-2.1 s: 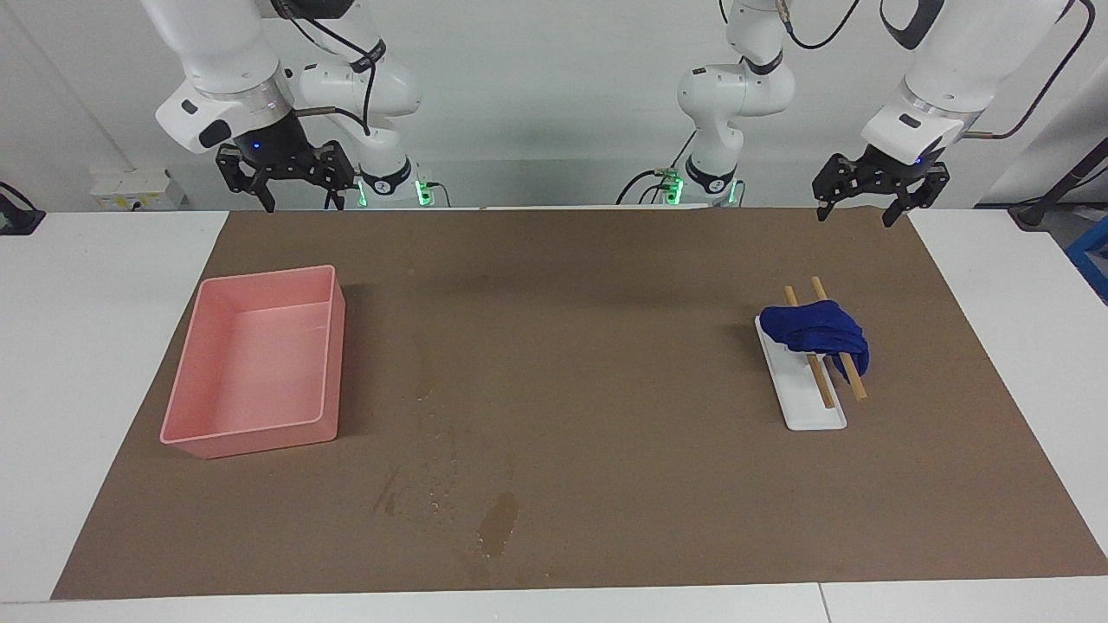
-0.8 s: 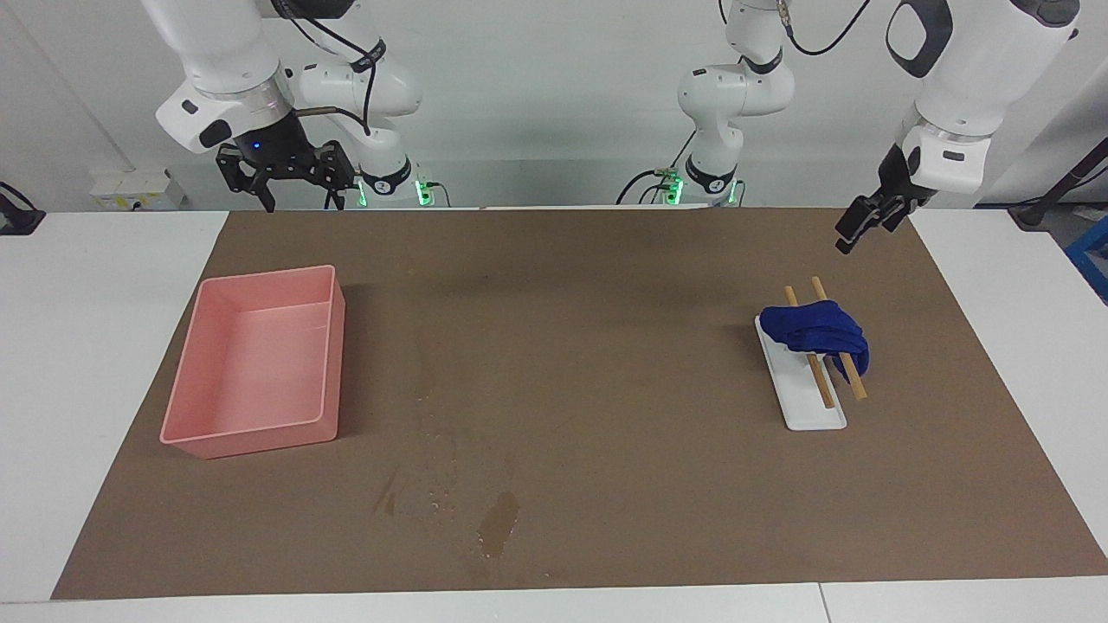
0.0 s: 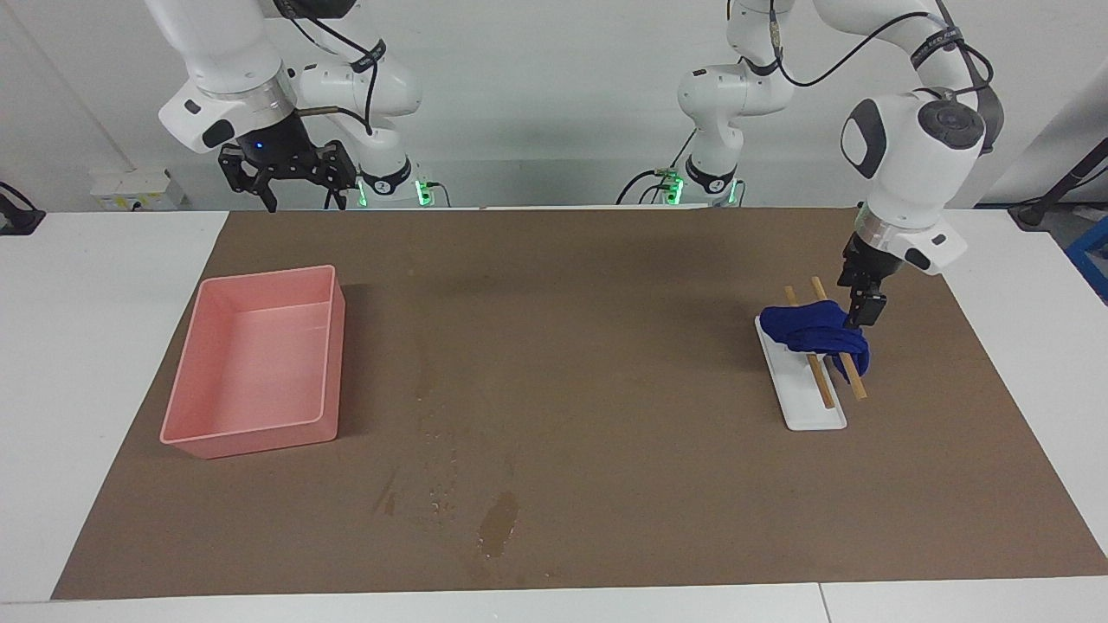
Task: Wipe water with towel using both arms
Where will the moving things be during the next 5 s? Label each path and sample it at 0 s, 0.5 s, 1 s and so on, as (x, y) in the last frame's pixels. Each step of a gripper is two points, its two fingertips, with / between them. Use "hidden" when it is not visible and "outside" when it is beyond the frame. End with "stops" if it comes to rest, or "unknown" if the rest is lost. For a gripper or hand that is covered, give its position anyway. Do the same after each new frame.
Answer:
blue towel: (819, 332) (819, 332) (820, 332) (820, 332) (822, 328) (816, 311) (740, 291) (677, 263) (640, 241) (607, 234) (586, 205)
robot's left gripper: (852, 327)/(845, 287) (847, 350)/(836, 312) (843, 352)/(832, 315) (834, 341)/(833, 334) (832, 330)/(831, 325) (832, 298)/(831, 292) (779, 248)/(779, 243) (704, 210)/(704, 205) (657, 196)/(655, 192) (633, 177)/(629, 172) (589, 146)/(584, 141)
robot's right gripper: (276, 207)/(341, 205) (276, 207)/(341, 205) (276, 207)/(341, 205) (278, 207)/(342, 204) (282, 206)/(346, 204) (287, 203)/(351, 201) (328, 197)/(387, 197) (383, 184)/(429, 192) (492, 184)/(520, 201) (528, 201)/(536, 229) (570, 219)/(576, 247)

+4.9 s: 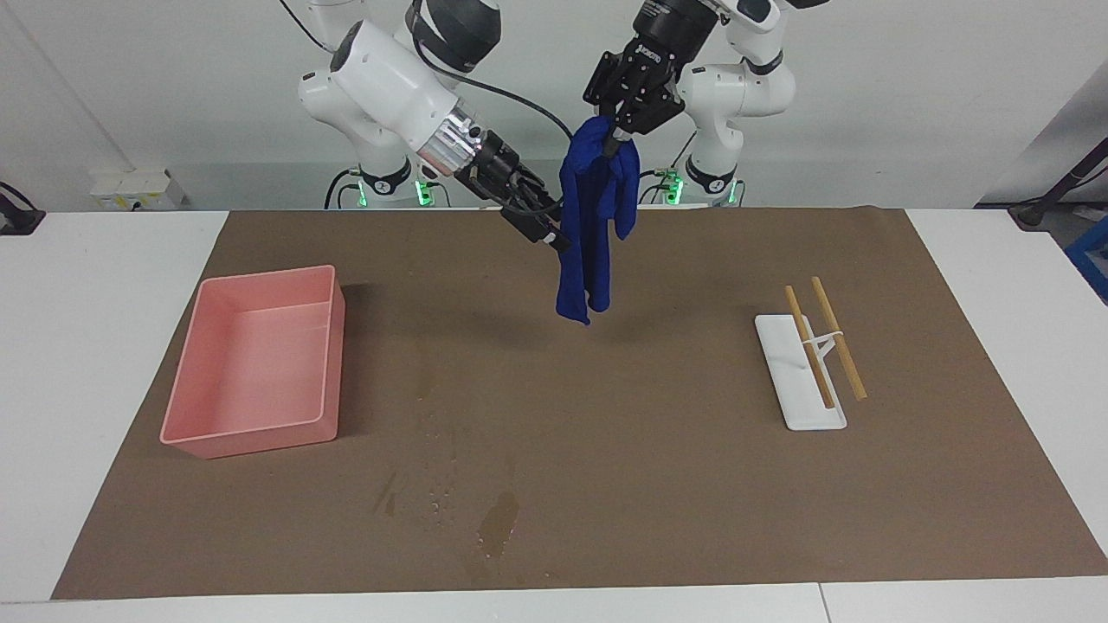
blue towel: (594, 209) (565, 195) (563, 200) (560, 201) (560, 201) (543, 252) (498, 297) (460, 332) (415, 360) (415, 379) (417, 388)
robot's left gripper: (603, 157)/(598, 153) (564, 132)/(560, 128) (557, 137)/(552, 133) (557, 140)/(552, 134) (584, 148)/(553, 120) (635, 168)/(604, 137) (693, 182)/(684, 156) (723, 194)/(759, 181) (770, 202)/(830, 201) (779, 196)/(841, 200) (827, 198)/(889, 204)
robot's right gripper: (562, 219)/(566, 247) (575, 217)/(581, 244) (580, 225)/(585, 242) (585, 234)/(586, 235) (585, 234)/(586, 235) (554, 242)/(556, 242) (519, 260)/(521, 260) (457, 310)/(459, 310) (401, 339)/(405, 337) (404, 356)/(407, 355) (417, 364)/(420, 363)

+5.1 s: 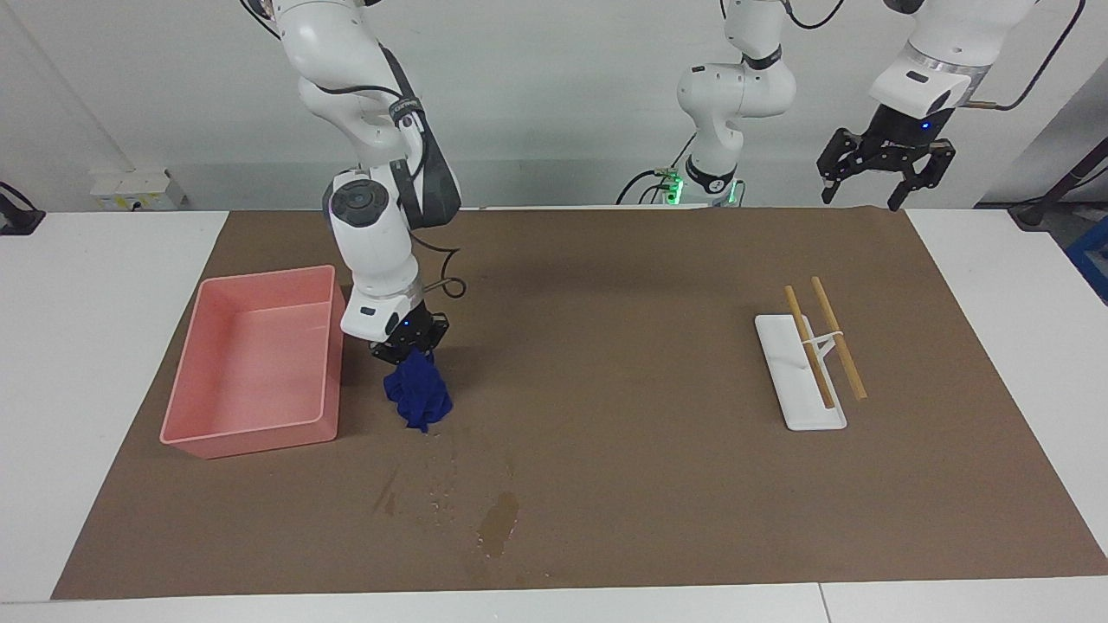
blue towel: (417, 389) (426, 407) (426, 408) (421, 398) (418, 377) (414, 360) (416, 363) (417, 378) (404, 386) (353, 328) (301, 271)
robot's left gripper: (830, 200)/(892, 205) (837, 218)/(901, 223) (832, 235)/(895, 241) (823, 219)/(884, 225) stops
robot's right gripper: (419, 367)/(421, 366) (432, 404)/(434, 403) (431, 408)/(433, 407) (420, 387)/(422, 386) (412, 341)/(414, 341) (412, 308)/(414, 307) (427, 337)/(429, 336) (424, 366)/(426, 365) (404, 357)/(407, 356) (370, 316)/(373, 316) (295, 230)/(298, 229)

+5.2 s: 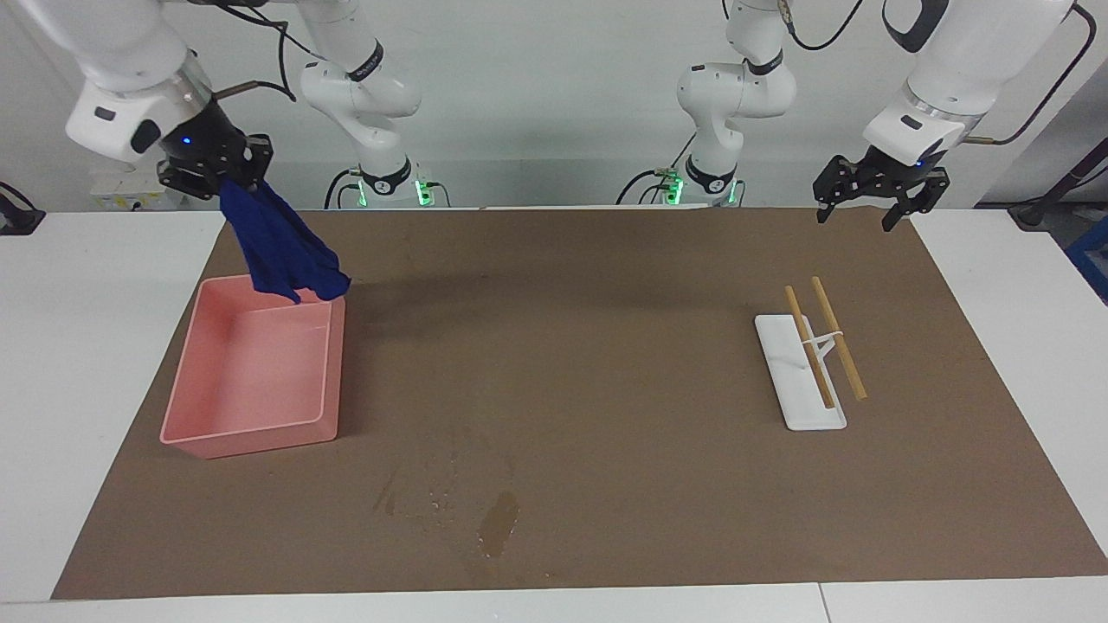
blue towel: (280, 247) (203, 278) (254, 298) (253, 316) (279, 355) stops
robot's right gripper: (242, 201)/(245, 199) (193, 229)/(196, 228) (218, 257)/(221, 256) (205, 263)/(224, 257) (192, 261)/(258, 240) (233, 210)/(300, 193) (244, 185)/(311, 175) (267, 185)/(333, 175) (264, 191)/(330, 181) (255, 199)/(323, 190) (253, 208)/(322, 198)

